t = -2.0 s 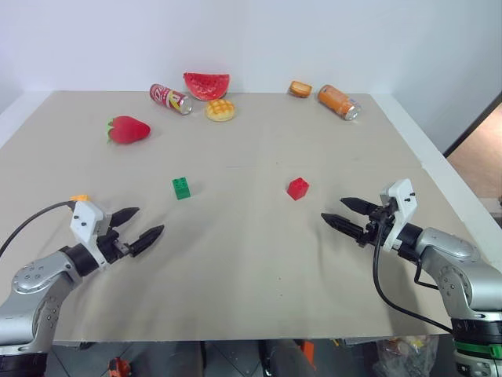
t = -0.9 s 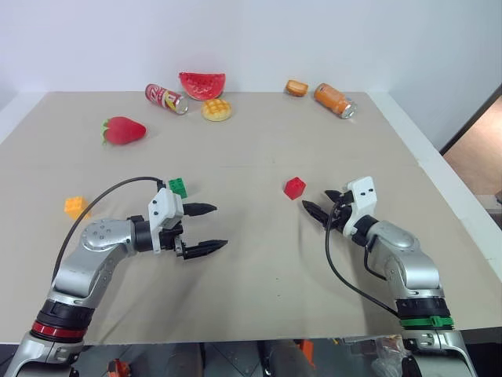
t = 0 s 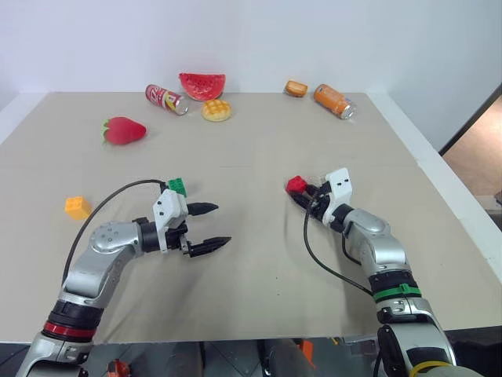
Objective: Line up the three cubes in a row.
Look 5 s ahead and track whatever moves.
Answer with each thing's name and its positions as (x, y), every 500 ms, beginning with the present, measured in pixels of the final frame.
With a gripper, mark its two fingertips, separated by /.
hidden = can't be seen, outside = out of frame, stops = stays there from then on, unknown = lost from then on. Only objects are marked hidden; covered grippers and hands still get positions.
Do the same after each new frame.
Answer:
red toy cube: (296, 187) (282, 200) (275, 213) (267, 226) (265, 232) stops
green toy cube: (179, 188) (179, 188) (179, 188) (179, 188) (179, 188) (179, 188) (179, 188) (179, 188) (179, 188) (175, 187) (177, 174)
left gripper: (219, 206)/(231, 237) (187, 210)/(201, 239) (175, 213)/(191, 242) (162, 216)/(180, 245) (154, 217)/(173, 245) (154, 213)/(174, 240) (156, 206)/(178, 227) (160, 202)/(187, 210) (167, 191)/(196, 194) (167, 188)/(186, 190) (169, 176)/(188, 180)
right gripper: (304, 185)/(289, 192) (287, 199)/(278, 210) (279, 209)/(272, 222) (271, 219)/(266, 235) (269, 224)/(265, 242) (272, 223)/(270, 245) (277, 209)/(277, 239) (285, 179)/(279, 211) (284, 173)/(277, 205) stops

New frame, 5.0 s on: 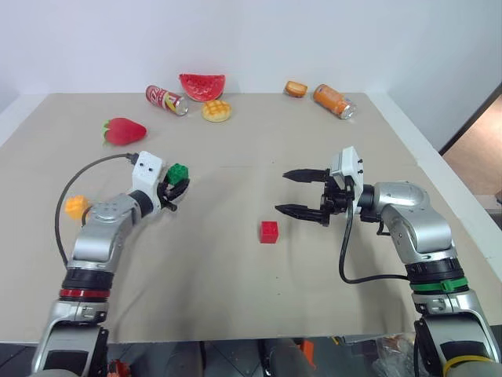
green toy cube: (177, 174) (195, 200) (221, 220) (217, 234) (221, 225) (222, 228) stops
left gripper: (169, 176)/(188, 180) (195, 194)/(202, 212) (222, 214)/(227, 232) (218, 229)/(224, 247) (221, 220)/(227, 238) (223, 221)/(229, 240) (213, 220)/(215, 249) (176, 219)/(182, 251) (101, 232)/(132, 233) (59, 227)/(104, 227) (58, 220)/(100, 219)
right gripper: (282, 175)/(275, 207) (285, 176)/(278, 208) (311, 191)/(305, 226) (310, 192)/(303, 227) (307, 192)/(299, 226) (307, 191)/(298, 225) (306, 188)/(298, 223) (292, 176)/(284, 210) (262, 183)/(254, 218) (254, 186)/(248, 221) (257, 188)/(250, 222)

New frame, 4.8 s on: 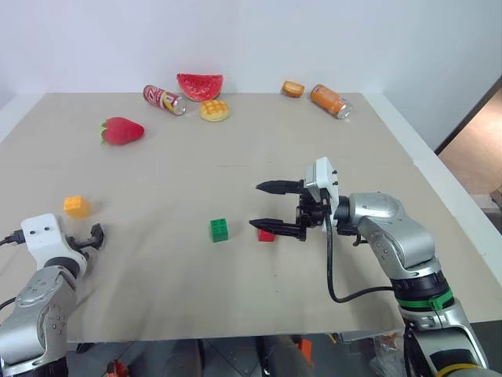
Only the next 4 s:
yellow toy cube: (78, 207) (78, 207) (82, 206) (145, 210) (181, 221) (176, 232) stops
left gripper: (55, 225)/(99, 225) (62, 212)/(102, 211) (71, 209)/(97, 208) (140, 208)/(153, 216) (179, 216)/(186, 231) (174, 226)/(179, 242) (173, 229)/(177, 246) (174, 224)/(177, 248) (158, 232)/(159, 265)
right gripper: (256, 187)/(249, 221) (259, 188)/(251, 222) (261, 188)/(253, 222) (267, 187)/(258, 220) (274, 188)/(264, 221) (278, 188)/(267, 221) (279, 188)/(268, 221) (279, 187)/(268, 220) (278, 182)/(267, 216)

